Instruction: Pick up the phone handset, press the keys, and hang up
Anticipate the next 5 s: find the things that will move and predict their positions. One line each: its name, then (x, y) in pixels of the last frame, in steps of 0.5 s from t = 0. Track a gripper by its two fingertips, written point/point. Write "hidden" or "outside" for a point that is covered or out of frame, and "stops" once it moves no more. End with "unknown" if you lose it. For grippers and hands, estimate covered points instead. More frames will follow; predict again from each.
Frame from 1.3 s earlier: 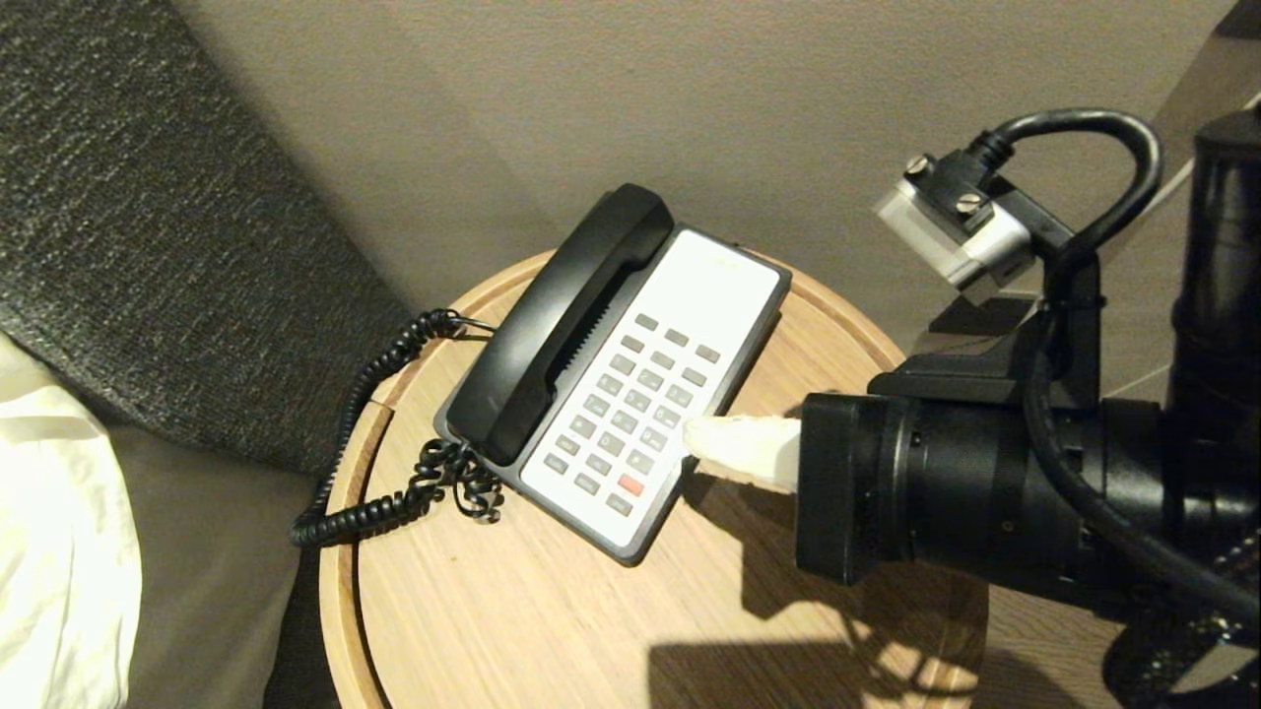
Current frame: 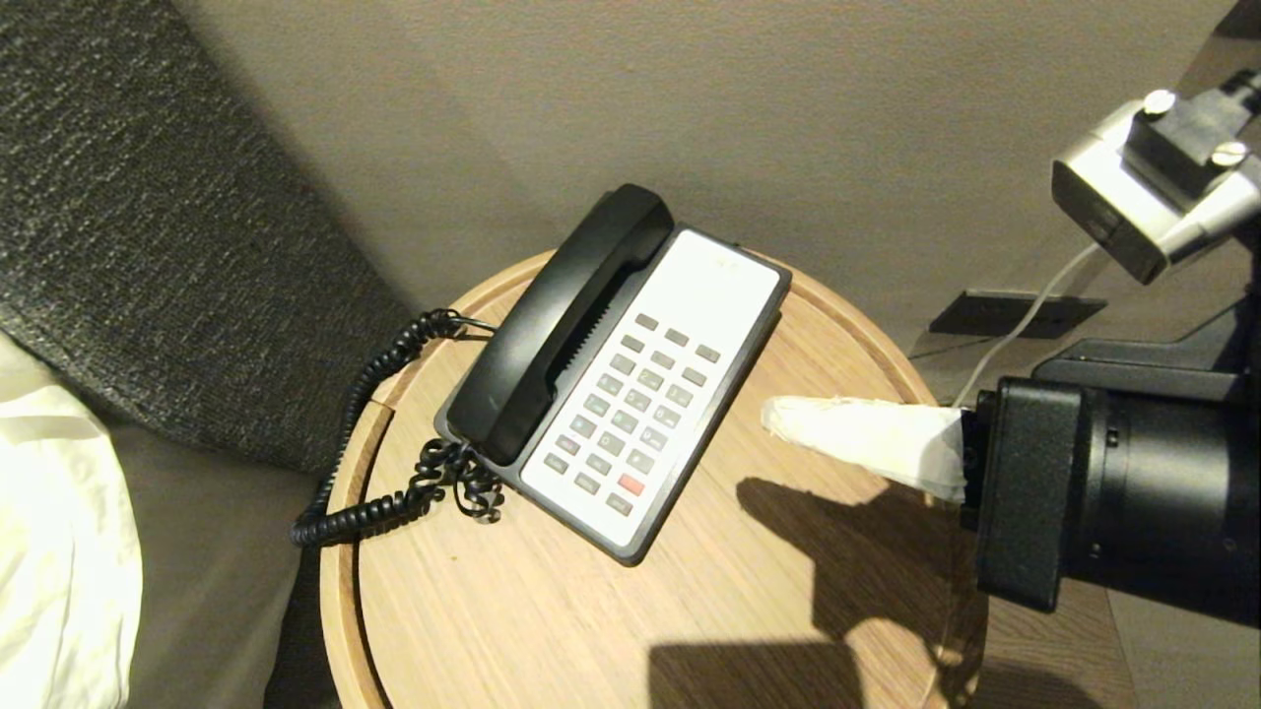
robot gripper: (766, 420)/(768, 410) (885, 400)/(889, 390) (1245, 490)/(1249, 483) outside outside outside outside outside outside outside outside

